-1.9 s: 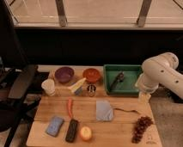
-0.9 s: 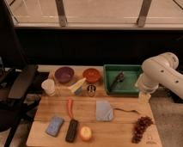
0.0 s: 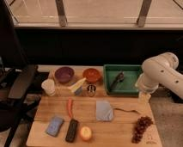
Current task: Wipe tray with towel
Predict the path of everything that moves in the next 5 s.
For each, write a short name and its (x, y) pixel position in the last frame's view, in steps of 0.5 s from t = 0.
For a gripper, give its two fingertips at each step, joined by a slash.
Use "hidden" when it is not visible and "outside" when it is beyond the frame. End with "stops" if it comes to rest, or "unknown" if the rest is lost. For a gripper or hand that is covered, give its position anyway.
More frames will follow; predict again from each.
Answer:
light blue-gray towel: (104, 111) (104, 111) (104, 111) (104, 111) (104, 111) (104, 111) (104, 110) (102, 111) (103, 104) (107, 91) (111, 80)
robot's right gripper: (141, 104)/(136, 87) (135, 105)/(129, 88) (118, 111)/(111, 95) (113, 112)/(106, 97) (110, 115)/(104, 100) (110, 119)/(103, 105) (107, 122)/(102, 108) (105, 116)/(104, 112) (105, 113)/(105, 112) (109, 100)/(109, 99) (117, 78)/(116, 77)

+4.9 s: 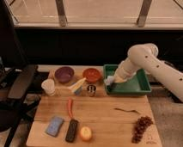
light blue-gray towel: (110, 80) (115, 77) (121, 75) (124, 75) (126, 77) (128, 78) (127, 80) (125, 83) (129, 86) (131, 84) (126, 82)
robot's right gripper: (115, 81)/(115, 80) (118, 76)/(118, 74) (127, 75)/(127, 74) (133, 78)/(133, 77) (134, 79)/(134, 78) (134, 80)/(134, 80) (133, 82)/(133, 81) (130, 85)/(130, 84) (132, 89)/(132, 88) (137, 87)/(137, 86) (131, 84)/(131, 83)

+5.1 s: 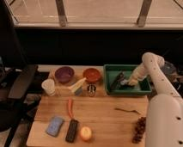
light blue-gray towel: (125, 82) (128, 87) (129, 83) (126, 82) (129, 86) (133, 82) (129, 81) (125, 84) (129, 85) (126, 83) (123, 85)
robot's right gripper: (129, 85)/(129, 84) (132, 91)/(132, 90) (136, 86)/(136, 85) (130, 84)/(130, 83) (132, 90)/(132, 89) (139, 86)/(140, 85) (134, 83)/(134, 82) (128, 87)/(128, 87) (135, 89)/(135, 88) (131, 84)/(131, 83) (126, 86)/(126, 85)

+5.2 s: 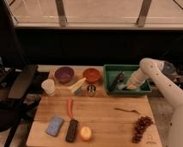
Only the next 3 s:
light blue-gray towel: (123, 87) (122, 86) (122, 86) (122, 85) (123, 83) (124, 82) (124, 81)
robot's right gripper: (127, 89)/(127, 88) (133, 88)/(133, 87) (128, 83)/(128, 82) (125, 87)/(125, 86) (132, 88)/(132, 87) (134, 82)/(134, 81) (126, 82)/(126, 81)

